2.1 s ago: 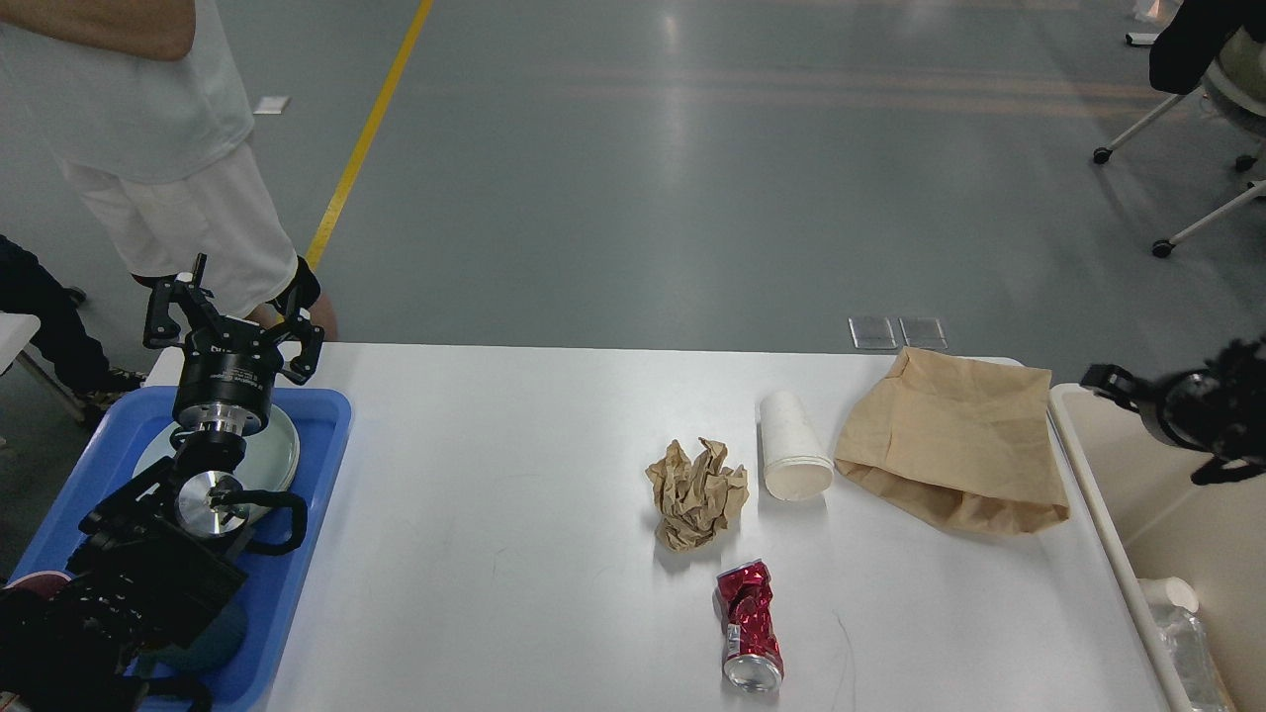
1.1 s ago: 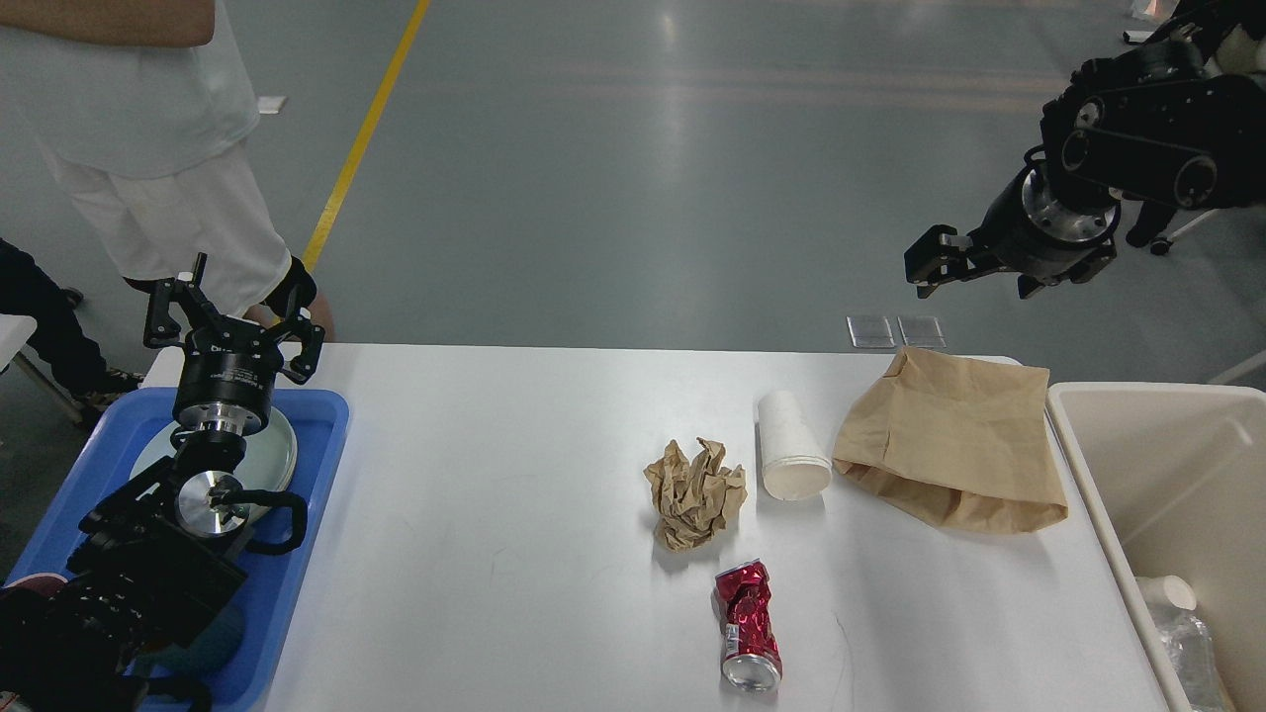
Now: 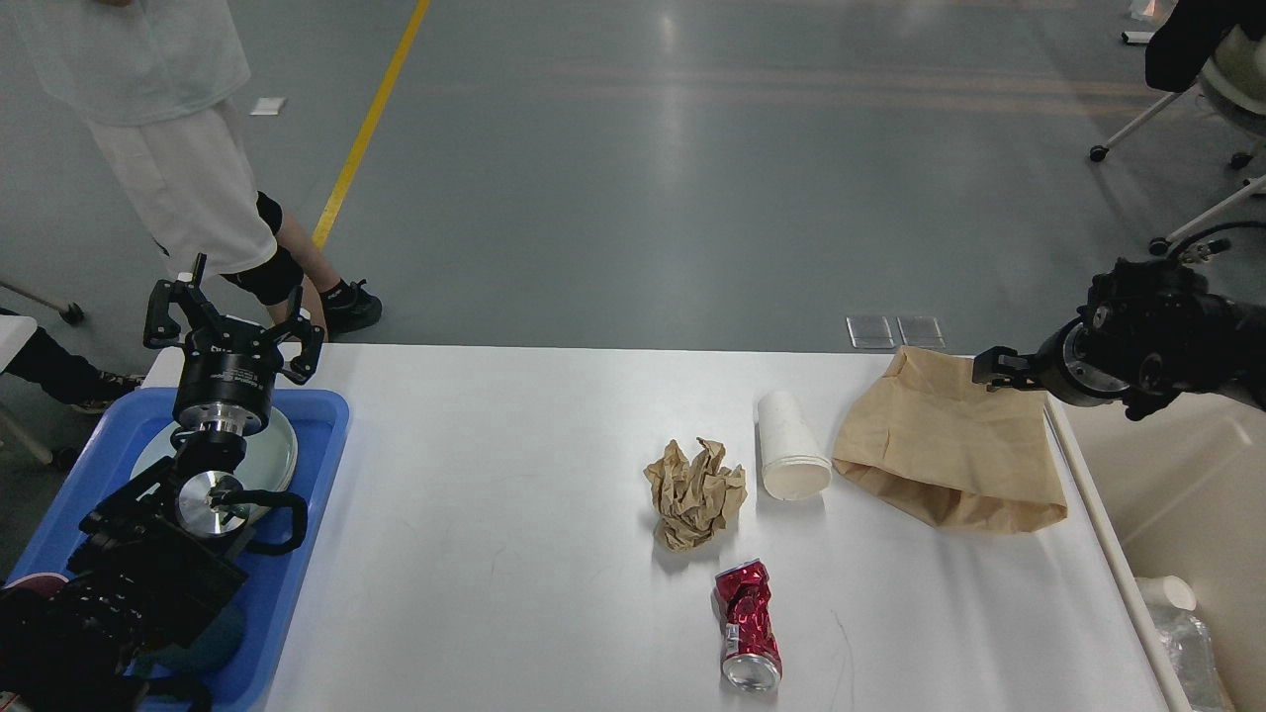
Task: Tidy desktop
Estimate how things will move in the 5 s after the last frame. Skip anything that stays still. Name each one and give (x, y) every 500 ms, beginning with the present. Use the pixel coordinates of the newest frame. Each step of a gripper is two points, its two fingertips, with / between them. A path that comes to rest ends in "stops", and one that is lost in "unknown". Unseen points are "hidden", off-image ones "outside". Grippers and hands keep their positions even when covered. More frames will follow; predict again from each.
brown paper bag: (953, 441) (953, 441) (953, 441) (953, 443) (955, 415) (1012, 277) (1135, 197) (1211, 468) (1193, 593) (1197, 615) (1197, 615)
robot's right gripper: (992, 383)/(1078, 395) (1015, 407)/(1099, 423) (1018, 431)/(1101, 449) (1024, 452)/(1028, 453) (1013, 434)/(1013, 434) (1061, 286)/(1061, 286) (1217, 259)/(1217, 259) outside (1167, 442)/(1248, 491) (934, 362)/(1019, 374) (817, 423)/(895, 427)

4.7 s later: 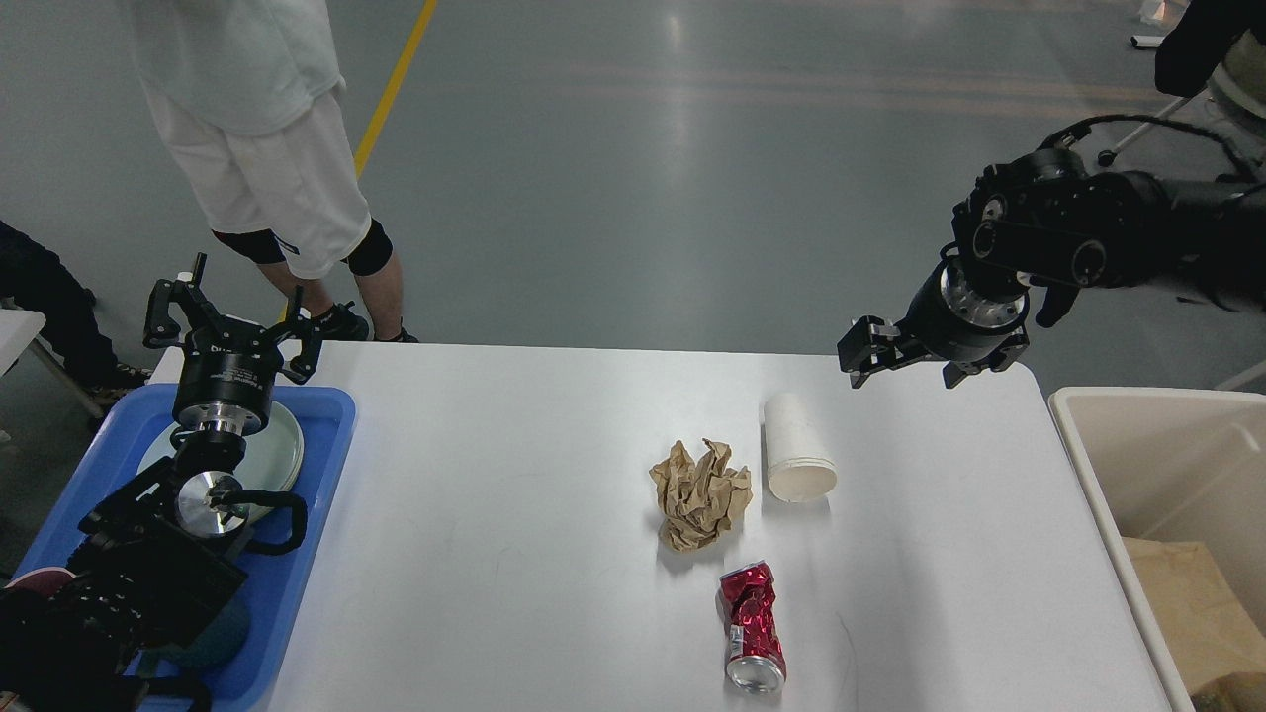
white paper cup: (793, 447) (793, 447) (793, 447) (796, 448) (799, 453) (813, 450) (896, 375) (1001, 281) (1159, 406) hidden hidden
robot's right gripper: (856, 381)/(942, 380) (802, 436)/(877, 442) (779, 434)/(852, 442) (779, 457)/(847, 464) (808, 470)/(808, 470) (816, 478)/(816, 478) (894, 399)/(894, 399) (1011, 287)/(1011, 287) (1183, 446)/(1228, 468) (1164, 499)/(1256, 538) (1052, 474)/(1136, 507)

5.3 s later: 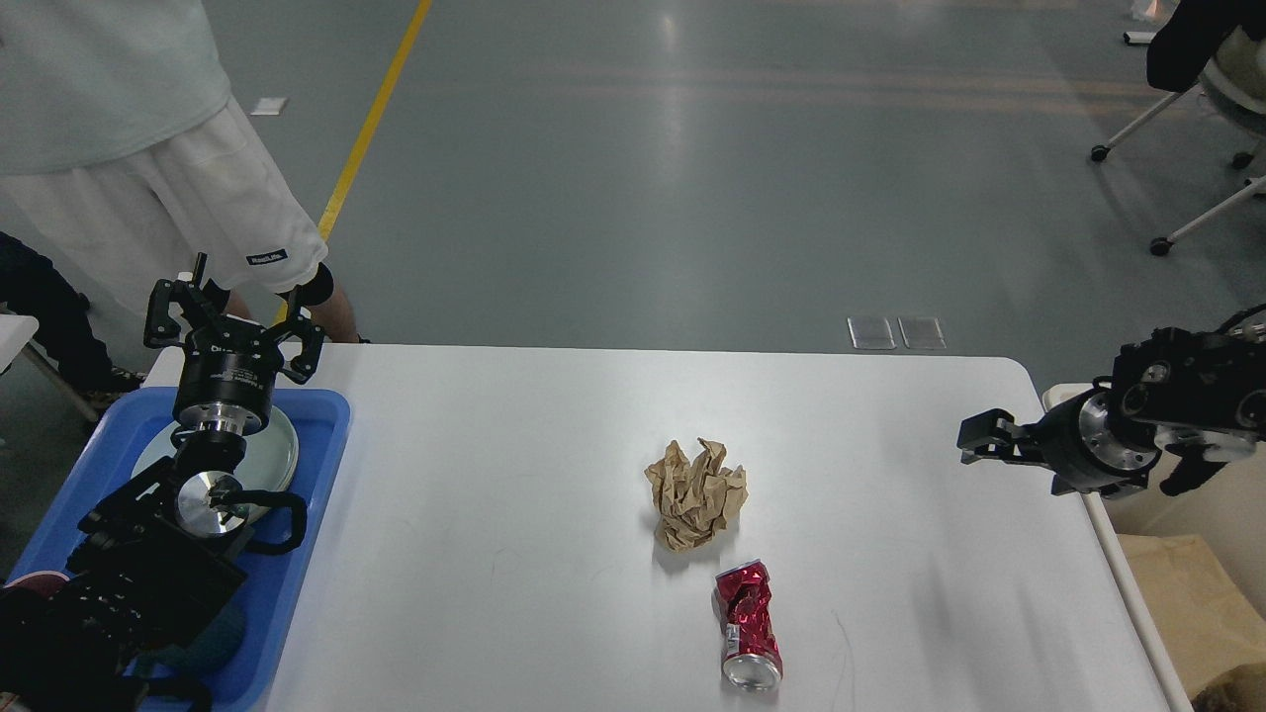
robot's right gripper: (943, 457)/(1026, 483) (764, 548)/(846, 542) (719, 602)/(797, 597) (708, 608)/(784, 608) (706, 617)/(736, 617) (724, 615)/(724, 615) (788, 541)/(801, 542) (759, 554)/(832, 562) (739, 600)/(809, 614) (732, 612)/(800, 627) (751, 622)/(760, 625)

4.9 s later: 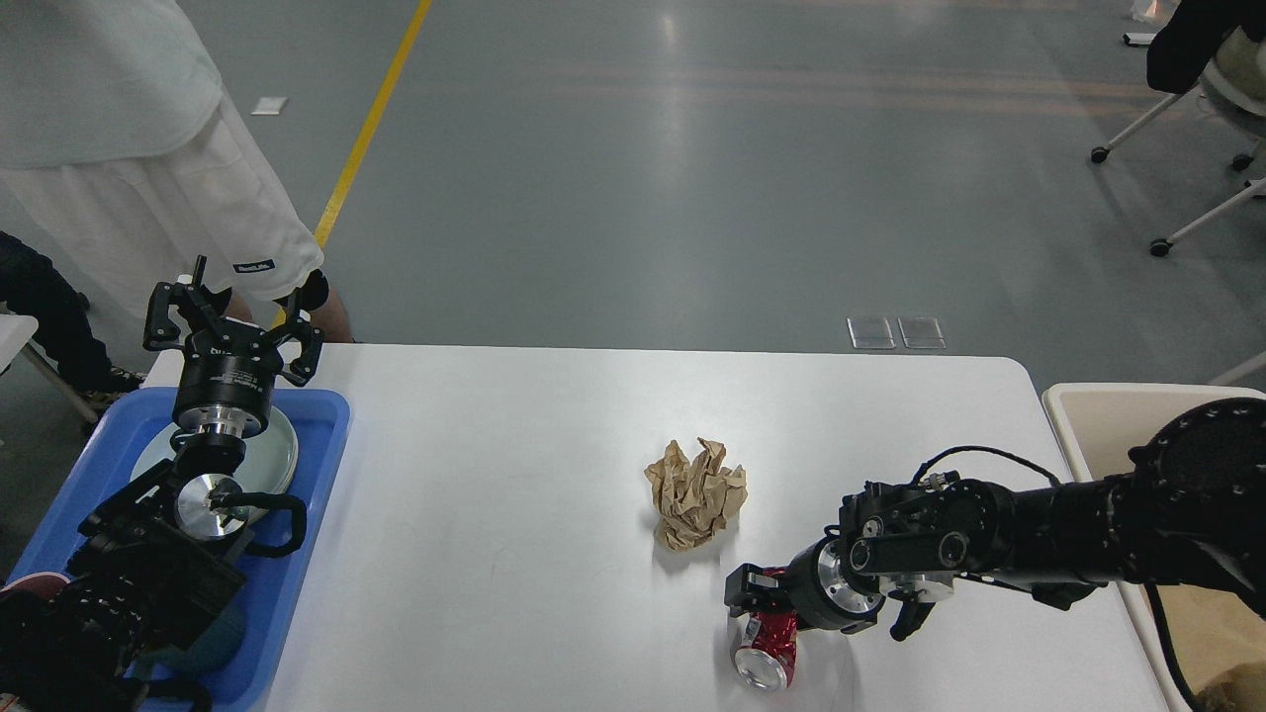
crushed red can: (769, 627) (775, 633) (880, 408) (1061, 332) (1226, 449) (1180, 572) (1172, 608) stops
robot's right gripper: (743, 612)/(774, 620) (759, 619)/(760, 620) (847, 410)/(847, 410) (994, 287)/(994, 287) (1245, 396)/outside (1222, 472)/outside (1009, 416)/(1081, 456) (768, 465)/(853, 471) (664, 471)/(739, 489) (654, 459)/(723, 482) (641, 467)/(712, 489)

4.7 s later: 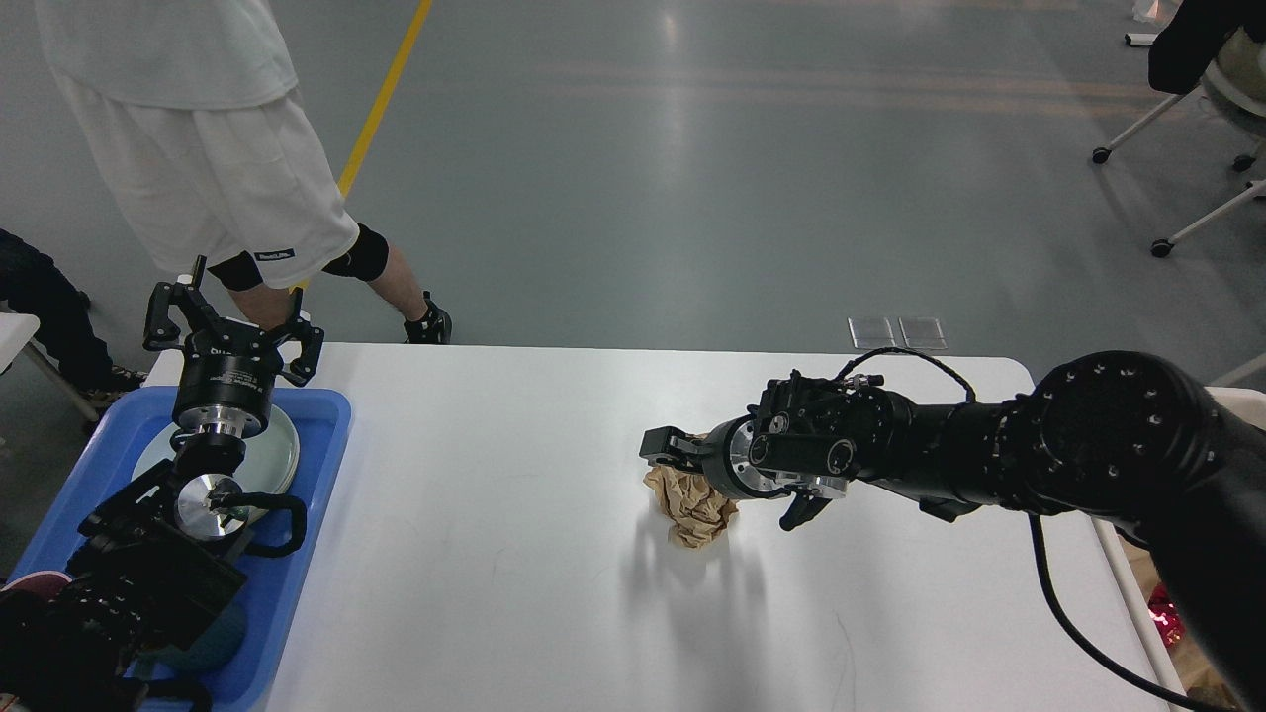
crumpled brown paper ball: (692, 494) (676, 491) (663, 489) (662, 489) (663, 489) (670, 486) (709, 439) (847, 319) (1070, 228) (1252, 440) (1167, 567)
robot's right gripper: (654, 457)/(722, 480) (630, 499)/(702, 518) (635, 509)/(708, 527) (650, 518)/(719, 530) (659, 509)/(715, 518) (690, 520)/(692, 520) (711, 504)/(711, 504) (847, 302)/(847, 302) (1103, 286)/(1103, 286) outside (1252, 461)/outside

